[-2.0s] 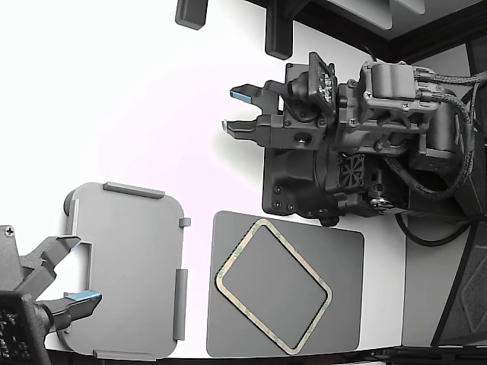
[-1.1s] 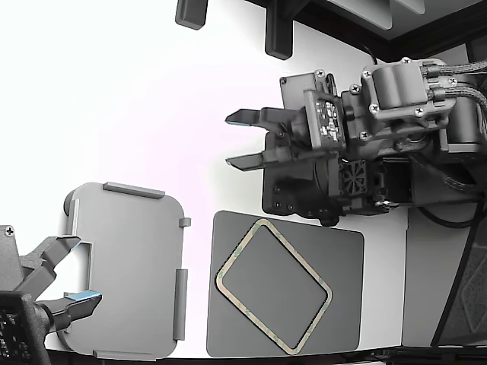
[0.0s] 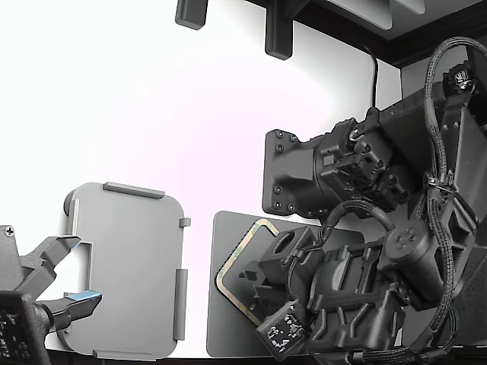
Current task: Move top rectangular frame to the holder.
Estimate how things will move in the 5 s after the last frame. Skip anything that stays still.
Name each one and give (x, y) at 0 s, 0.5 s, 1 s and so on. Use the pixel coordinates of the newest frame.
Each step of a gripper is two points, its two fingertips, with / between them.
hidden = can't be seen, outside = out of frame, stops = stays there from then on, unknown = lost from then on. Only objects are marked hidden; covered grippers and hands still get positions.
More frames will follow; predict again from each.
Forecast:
rectangular frame with tan adhesive backing: (274, 286) (274, 286) (274, 286) (274, 286) (274, 286) (274, 286) (274, 286) (275, 286) (279, 293) (278, 313) (248, 327)
right gripper: (239, 275)/(252, 300) (232, 270)/(247, 291) (224, 263)/(240, 283) (225, 263)/(240, 282) (223, 263)/(239, 280) (223, 263)/(238, 279) (224, 264)/(237, 278) (226, 267)/(235, 276) (230, 273)/(235, 278) (228, 283)/(233, 288) (208, 276)/(212, 282)

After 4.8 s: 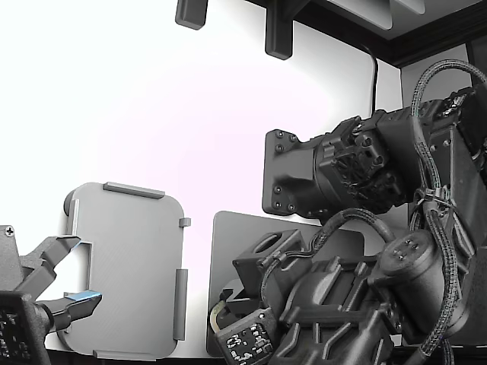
rectangular frame with tan adhesive backing: (272, 334) (212, 317) (159, 298) (135, 278) (132, 275) (135, 272) (134, 271) stops
right gripper: (223, 294)/(228, 299) (187, 250)/(189, 257) (153, 211)/(154, 219) (136, 191)/(136, 199) (136, 191)/(135, 199) (139, 189)/(138, 197) (138, 190)/(137, 197) (137, 191)/(136, 198) stops

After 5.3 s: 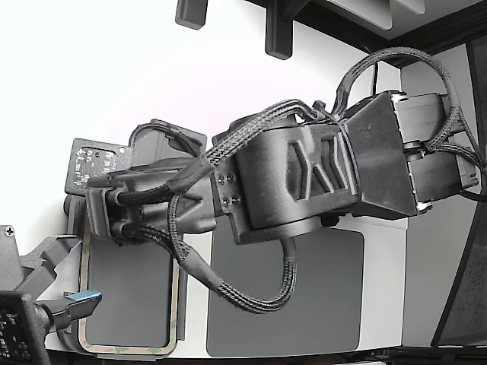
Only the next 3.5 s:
right gripper: (133, 192)/(132, 199) (133, 191)/(132, 201) (134, 185)/(131, 210) (153, 135)/(147, 163) (172, 84)/(163, 117) (191, 34)/(180, 71) (209, 62)/(199, 97) (228, 89)/(219, 123)

